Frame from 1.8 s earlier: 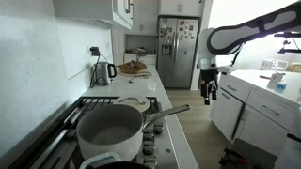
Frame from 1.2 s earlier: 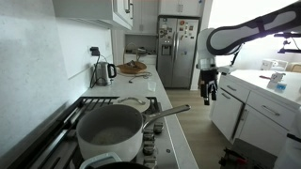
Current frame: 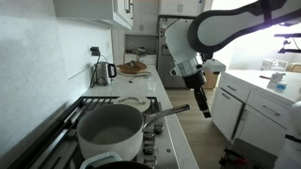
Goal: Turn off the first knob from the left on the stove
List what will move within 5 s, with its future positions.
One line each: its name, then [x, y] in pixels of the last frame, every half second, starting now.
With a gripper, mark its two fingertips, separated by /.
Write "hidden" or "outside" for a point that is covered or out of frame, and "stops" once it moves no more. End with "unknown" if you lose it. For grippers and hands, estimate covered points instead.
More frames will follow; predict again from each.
gripper: [204, 106]/[207, 117] [204, 109]/[211, 122] [198, 116]/[209, 132] [190, 120]/[201, 138] [169, 139]/[177, 162] [166, 142]/[173, 166] [170, 147]/outside outside outside outside outside

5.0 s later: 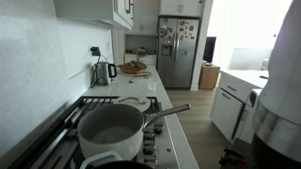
gripper: outside [234, 166]/outside [204, 153]/[179, 164] [184, 160]/outside [180, 165]/outside [181, 166]/outside [183, 167]/outside outside outside outside outside

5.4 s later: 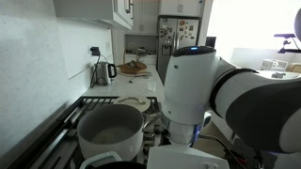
gripper: outside outside outside outside outside outside outside outside outside/[159, 165] stops

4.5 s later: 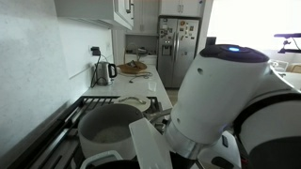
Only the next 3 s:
gripper: outside/[160, 164] outside/[160, 164] outside/[154, 142] [178, 151]/[164, 120] [188, 127]/[175, 97] stops

